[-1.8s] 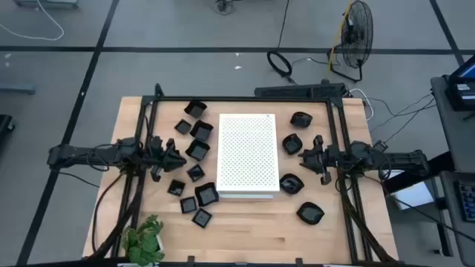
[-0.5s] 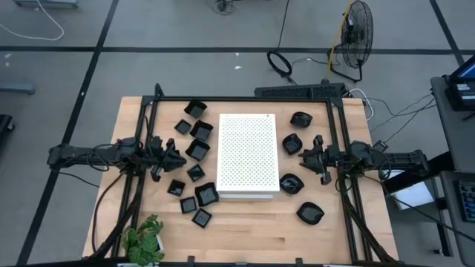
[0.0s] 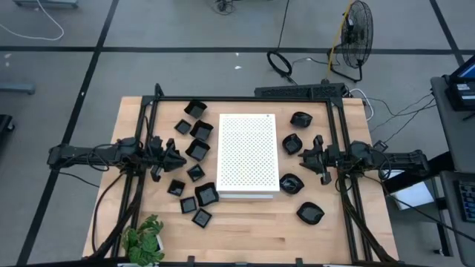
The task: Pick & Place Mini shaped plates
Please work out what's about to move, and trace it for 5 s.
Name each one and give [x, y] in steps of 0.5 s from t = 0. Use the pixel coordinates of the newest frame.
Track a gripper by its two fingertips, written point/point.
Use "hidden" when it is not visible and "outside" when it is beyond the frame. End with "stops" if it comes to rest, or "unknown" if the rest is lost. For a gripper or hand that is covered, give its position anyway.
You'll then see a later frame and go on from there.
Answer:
robot's right gripper: [299, 163]/[298, 156] [299, 163]/[298, 156] [299, 163]/[299, 155] [307, 132]/[310, 127] [314, 109]/[321, 106] [306, 110]/[317, 106] [302, 112]/[310, 109] [302, 114]/[310, 111] [296, 119]/[303, 116] [299, 121]/[306, 117] [302, 122]/[307, 120]

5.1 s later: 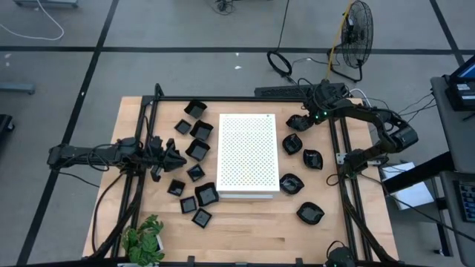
black leaf-shaped mini plate: [298, 122] [297, 122] [296, 120] [293, 106] [286, 98] [266, 113] [266, 124] stops
robot's right gripper: [303, 122]/[307, 120] [305, 122]/[307, 121] [305, 120]/[305, 120] [303, 103]/[303, 103] [299, 91]/[299, 91] [279, 107]/[279, 107] [278, 117]/[278, 117] [278, 117]/[278, 116] [278, 115]/[280, 111] [304, 123]/[310, 118] [300, 138]/[305, 135]

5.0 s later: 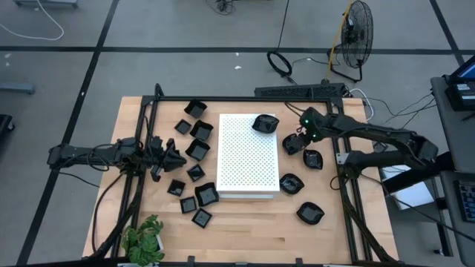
black leaf-shaped mini plate: [292, 144] [292, 144] [293, 143] [295, 140] [294, 138] [292, 136] [289, 139] [289, 139] [289, 139] [291, 133] [294, 122]
robot's right gripper: [300, 138]/[305, 135] [297, 142]/[302, 139] [297, 141]/[303, 138] [293, 129]/[298, 125] [286, 155]/[289, 152] [295, 150]/[300, 145] [296, 141]/[301, 136] [296, 133]/[299, 128] [294, 137]/[298, 132] [296, 134]/[296, 134] [302, 117]/[302, 117]

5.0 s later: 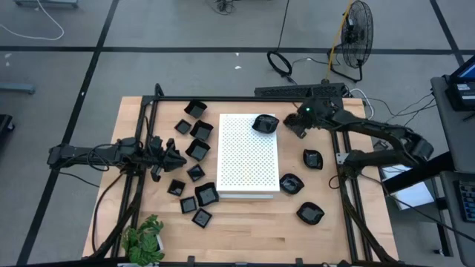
black leaf-shaped mini plate: [294, 122] [286, 94] [266, 108] [265, 115] [265, 122] stops
robot's right gripper: [302, 117]/[302, 117] [296, 91]/[296, 91] [273, 102]/[273, 102] [275, 115]/[275, 115] [275, 115]/[275, 114] [272, 114]/[273, 110] [284, 114]/[285, 110] [307, 146]/[310, 140] [310, 154]/[314, 149] [306, 158]/[310, 155] [300, 152]/[301, 152]

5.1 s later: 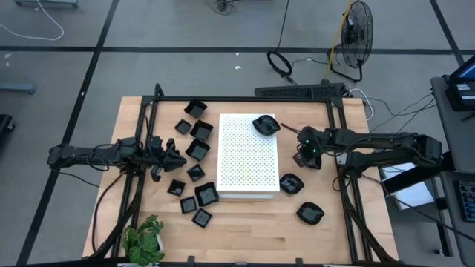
black leaf-shaped mini plate: [312, 159] [312, 159] [312, 159] [309, 156] [301, 149] [299, 148] [299, 148] [299, 148] [299, 148] [293, 144] [289, 127]
robot's right gripper: [299, 150]/[299, 150] [305, 163]/[305, 163] [313, 154]/[313, 154] [309, 152]/[309, 152] [293, 142]/[293, 142] [298, 141]/[298, 141] [305, 144]/[310, 141] [304, 145]/[309, 142] [306, 146]/[308, 145] [301, 140]/[301, 140] [297, 123]/[297, 123]

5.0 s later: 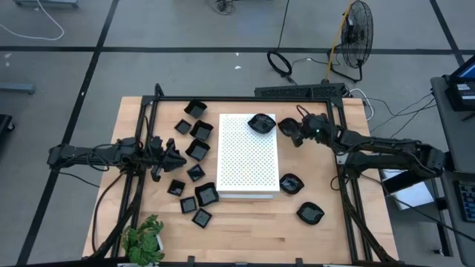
black leaf-shaped mini plate: [289, 127] [282, 106] [269, 107] [262, 121] [262, 123] stops
black leaf-shaped mini plate: [291, 183] [291, 183] [291, 183] [291, 183] [291, 183] [291, 183] [291, 183] [291, 183] [291, 183] [292, 175] [294, 167]
robot's right gripper: [297, 123]/[297, 123] [295, 98]/[295, 98] [272, 106]/[272, 106] [269, 115]/[269, 115] [270, 114]/[270, 113] [270, 122]/[271, 117] [286, 157]/[287, 149] [296, 170]/[299, 164] [294, 177]/[296, 171] [295, 177]/[297, 171] [294, 167]/[297, 160]

